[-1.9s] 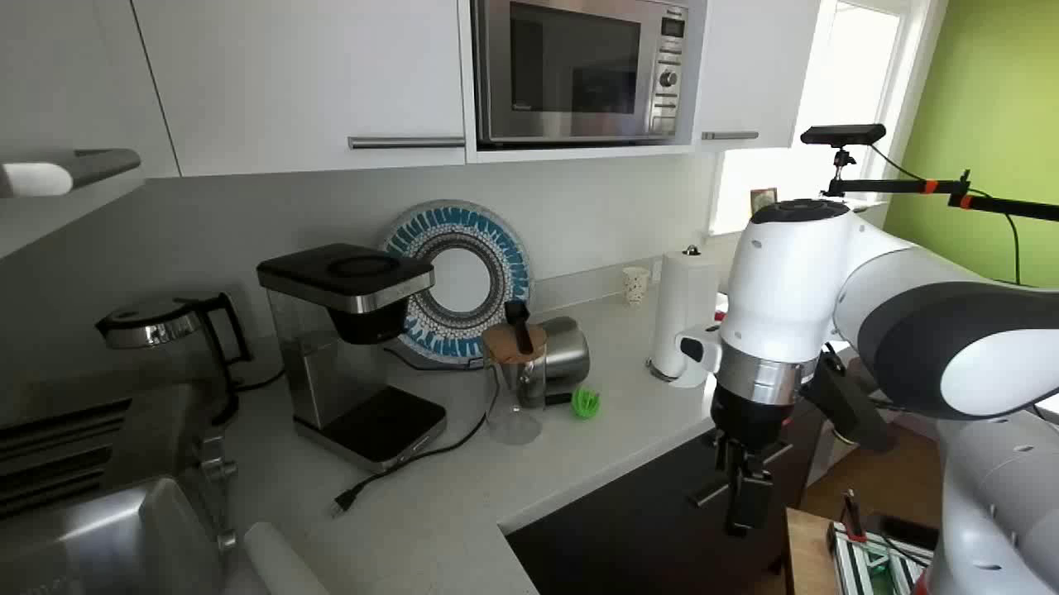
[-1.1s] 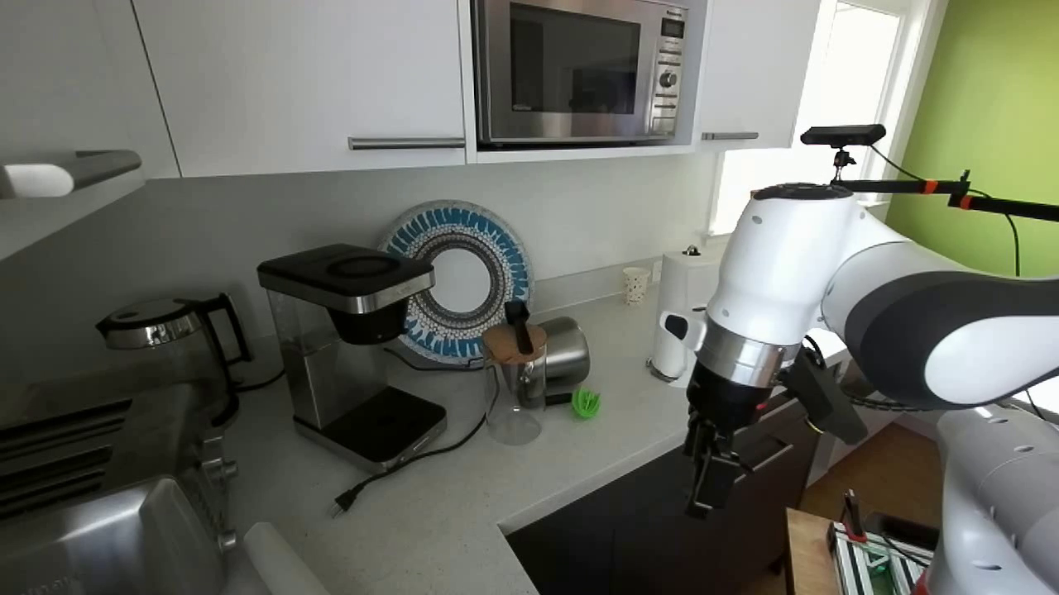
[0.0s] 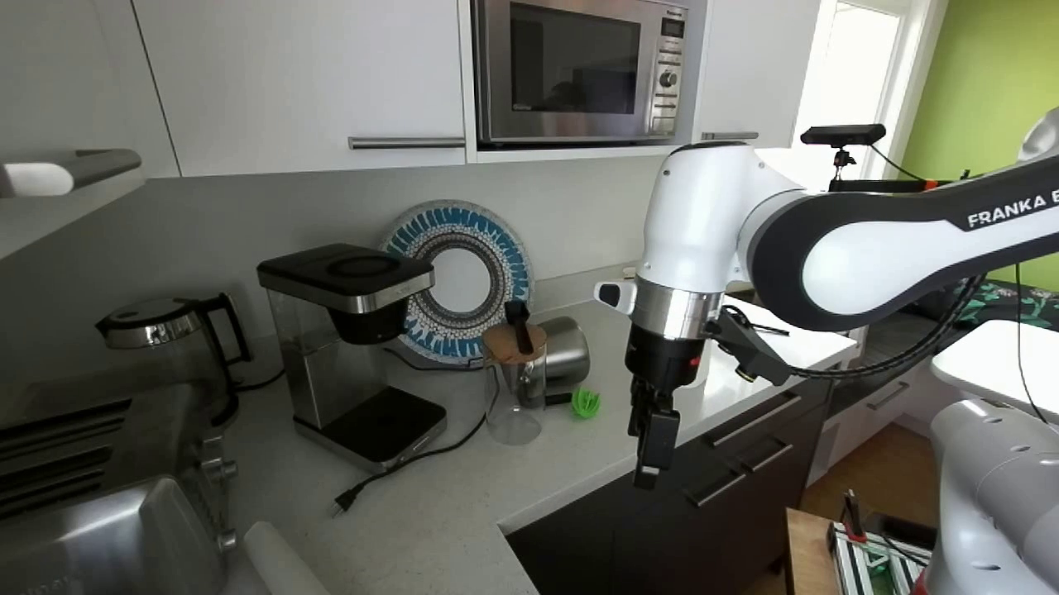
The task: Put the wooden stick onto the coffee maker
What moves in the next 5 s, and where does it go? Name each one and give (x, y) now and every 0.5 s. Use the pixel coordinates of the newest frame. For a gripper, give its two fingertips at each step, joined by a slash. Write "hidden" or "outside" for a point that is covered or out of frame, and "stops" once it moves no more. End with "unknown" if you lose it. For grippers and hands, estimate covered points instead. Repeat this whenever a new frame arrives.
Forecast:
gripper: (635, 436)/(643, 484) (582, 531)/outside (560, 567)/outside outside outside outside outside outside outside outside outside

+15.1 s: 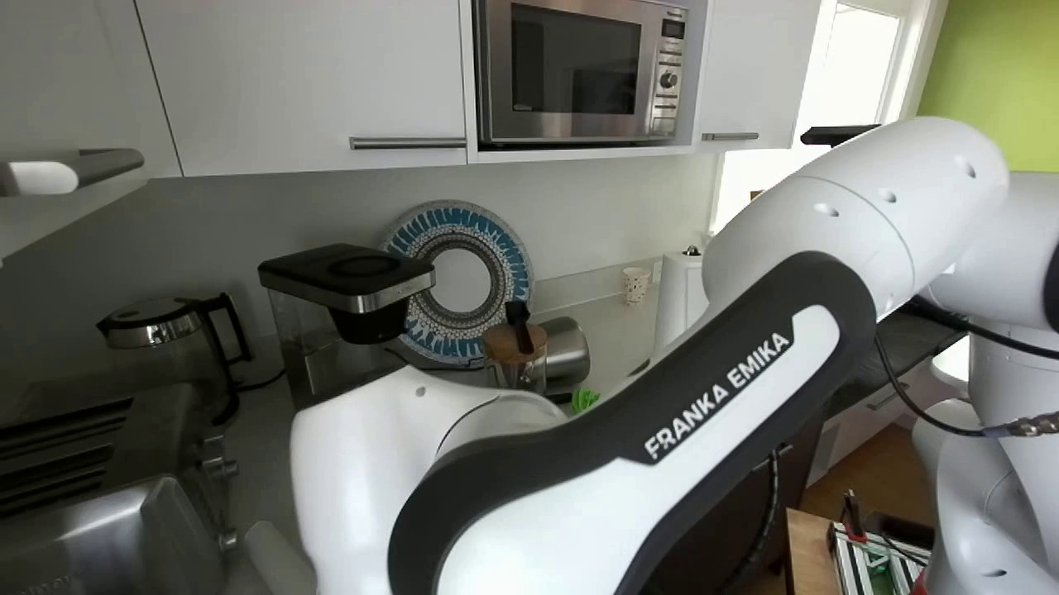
thin wooden stick: hidden hidden hidden (498, 590) (474, 564) (436, 514) (422, 482) (401, 482) (380, 417) (362, 424) (351, 429)
gripper: outside outside outside (494, 533)/(488, 533) (479, 519)/(473, 519) (473, 443)/(468, 441) (474, 422)/(470, 418) (461, 424)/(457, 421) (449, 383)/(447, 379) (427, 379)/(426, 375) (415, 404)/(414, 400)

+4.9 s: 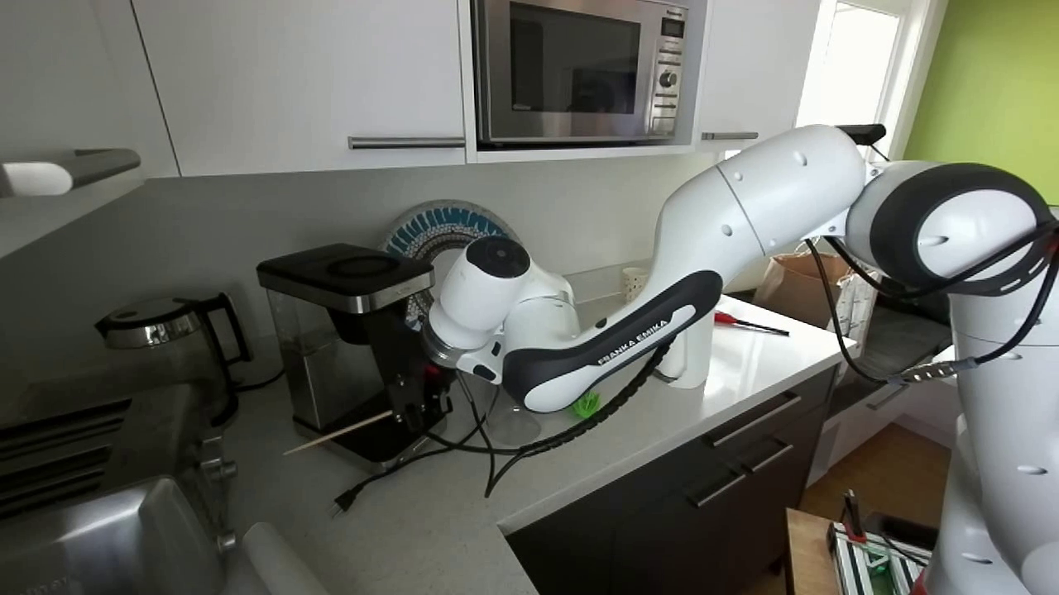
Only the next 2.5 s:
gripper: (415, 405)/(414, 401) (432, 393)/(431, 390) (423, 406)/(421, 402) (420, 410)/(415, 395) (407, 440)/(390, 400) (421, 481)/(380, 438)

